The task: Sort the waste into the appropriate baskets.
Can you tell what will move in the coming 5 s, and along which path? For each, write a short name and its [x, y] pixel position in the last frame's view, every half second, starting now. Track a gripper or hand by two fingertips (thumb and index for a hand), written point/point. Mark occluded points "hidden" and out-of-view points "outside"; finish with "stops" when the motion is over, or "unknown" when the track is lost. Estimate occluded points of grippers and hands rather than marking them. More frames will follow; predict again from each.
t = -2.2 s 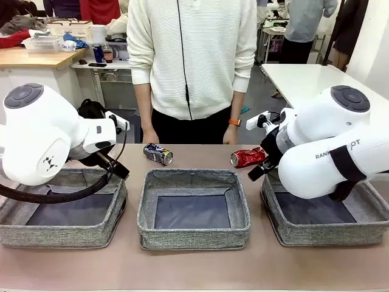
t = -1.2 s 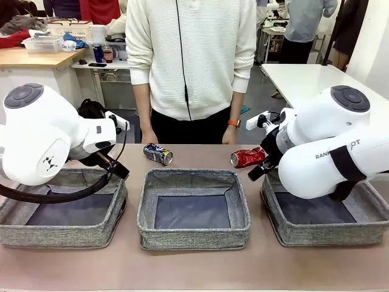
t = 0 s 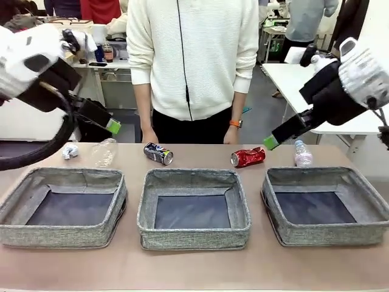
hand on the right: [224, 148]/[229, 156] [225, 148]/[229, 156] [226, 145]/[232, 151] [224, 134]/[222, 138] [227, 128]/[236, 138] [227, 128]/[244, 141] stops
robot's left gripper: [115, 128]/[94, 120] [64, 84]/[74, 112] [59, 93]/[72, 126] [47, 74]/[65, 111] stops
robot's right gripper: [288, 136]/[265, 143] [298, 120]/[301, 87] [307, 112]/[316, 72] [308, 112]/[318, 69] [310, 112]/[320, 69] [309, 112]/[319, 69] [310, 123]/[304, 96] [317, 119]/[293, 118] [309, 121]/[289, 125] [281, 121]/[280, 137] [260, 131]/[263, 147]

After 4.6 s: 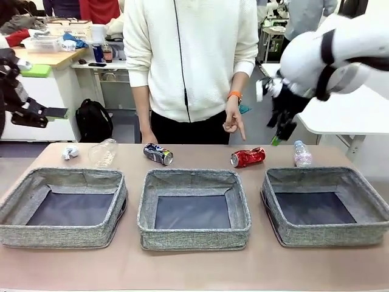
crushed red soda can: [248, 158] [248, 158] [248, 158] [248, 158] [248, 158] [248, 158] [249, 158] [250, 155] [254, 150] [272, 142] [298, 137]
hand on the left: [157, 147]/[152, 155] [157, 147]/[152, 155] [157, 147]/[152, 155] [156, 147]/[151, 155] [156, 147]/[151, 155] [157, 147]/[151, 155] [156, 147]/[151, 155] [156, 147]/[150, 155] [155, 147]/[150, 155] [152, 147]/[147, 155] [147, 147]/[143, 155]
hand on the right: [226, 127]/[244, 140] [225, 127]/[243, 140] [225, 127]/[242, 140] [224, 127]/[240, 139] [223, 127]/[239, 140] [222, 127]/[239, 140] [222, 127]/[238, 141] [222, 127]/[238, 141] [221, 127]/[235, 139] [221, 131]/[224, 139] [222, 148]/[226, 156]
robot's right gripper: [272, 126]/[274, 142] [260, 131]/[264, 148] [255, 135]/[261, 150] [253, 140]/[258, 154] [244, 149]/[250, 162] [247, 151]/[254, 162] [249, 160]/[251, 162] [249, 158]/[252, 163] [251, 160]/[252, 161] [272, 147]/[272, 148] [305, 155]/[305, 157]

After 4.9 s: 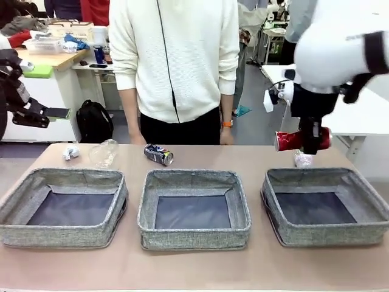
crushed red soda can: [303, 140] [278, 126] [252, 112] [227, 98] [222, 96] [218, 85] [213, 67] [208, 49] [204, 32] stops
hand on the left: [146, 147]/[142, 155] [150, 147]/[146, 155] [154, 147]/[149, 155] [158, 147]/[152, 155] stops
hand on the right: [221, 148]/[226, 156] [223, 149]/[228, 156] [225, 149]/[230, 156] [227, 149]/[231, 157] [229, 150]/[233, 158] [228, 150]/[232, 158] [227, 150]/[231, 158] [226, 150]/[230, 158] stops
robot's right gripper: [303, 150]/[303, 153] [301, 151]/[301, 153] [251, 123]/[250, 125] [235, 116]/[233, 118] [235, 116]/[233, 118] [222, 107]/[219, 108] [202, 83]/[197, 83] [185, 67]/[179, 66] [202, 58]/[196, 57] stops

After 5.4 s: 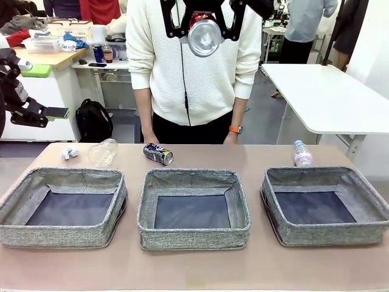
crushed red soda can: [203, 32] [203, 32] [203, 32] [193, 43] [165, 70] [106, 124] [103, 132] [85, 146] [68, 160] [68, 177] [64, 218]
hand on the left: [159, 147]/[153, 155] [159, 124]/[156, 135] [119, 147]/[90, 156] [117, 148]/[88, 157] [116, 148]/[88, 157] [118, 149]/[89, 158] stops
robot's left gripper: [50, 75]/[67, 112] [50, 75]/[67, 112] [50, 75]/[67, 112] [50, 75]/[67, 112] [12, 112]/[21, 144] outside outside stops
robot's right gripper: [202, 58]/[196, 58] [202, 58]/[196, 58] [202, 58]/[196, 58] [202, 58]/[196, 58] [156, 90]/[151, 90] [96, 140]/[92, 141] [101, 154]/[97, 155] [88, 174]/[85, 176] [74, 171]/[70, 174] [79, 168]/[67, 177] [85, 159]/[63, 175]

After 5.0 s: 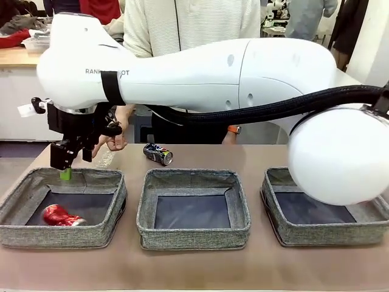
crushed red soda can: [64, 218] [60, 219] [56, 220] stops
hand on the left: [119, 148]/[91, 158] [130, 148]/[113, 157] [142, 147]/[134, 155] [138, 147]/[132, 155] [142, 147]/[136, 155] [152, 147]/[146, 155] [160, 147]/[154, 155] [160, 147]/[155, 155] [160, 147]/[155, 155] [166, 134]/[164, 138] [148, 123]/[128, 130]
hand on the right: [222, 150]/[226, 158] [215, 149]/[219, 156] [208, 147]/[213, 155] [205, 147]/[209, 155] [209, 146]/[213, 154] [218, 147]/[222, 155] stops
robot's left gripper: outside outside outside/[16, 145] [6, 117]/[28, 156] [7, 118]/[26, 157] [20, 112]/[34, 151] [26, 85]/[40, 125] [28, 87]/[41, 127] stops
robot's right gripper: [85, 159]/[63, 175] [86, 154]/[59, 168] [124, 139]/[80, 134] [223, 184]/[192, 166] [215, 171]/[184, 151] [287, 118]/[284, 72] [334, 134]/[342, 86] stops

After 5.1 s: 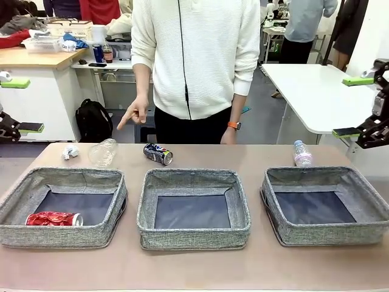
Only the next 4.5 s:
hand on the left: [143, 121]/[118, 129] [139, 123]/[115, 131] [139, 123]/[114, 132] [139, 124]/[115, 133] [140, 125]/[115, 133] [141, 125]/[116, 134] [143, 126]/[118, 134] [145, 126]/[120, 135] stops
robot's left gripper: [28, 88]/[41, 127] [31, 91]/[41, 129] [79, 109]/[62, 119] [84, 126]/[64, 118] [79, 133]/[55, 128] [102, 139]/[78, 136] [107, 150]/[85, 147] [112, 151]/[90, 149] [114, 156]/[92, 154] [107, 158]/[99, 157]

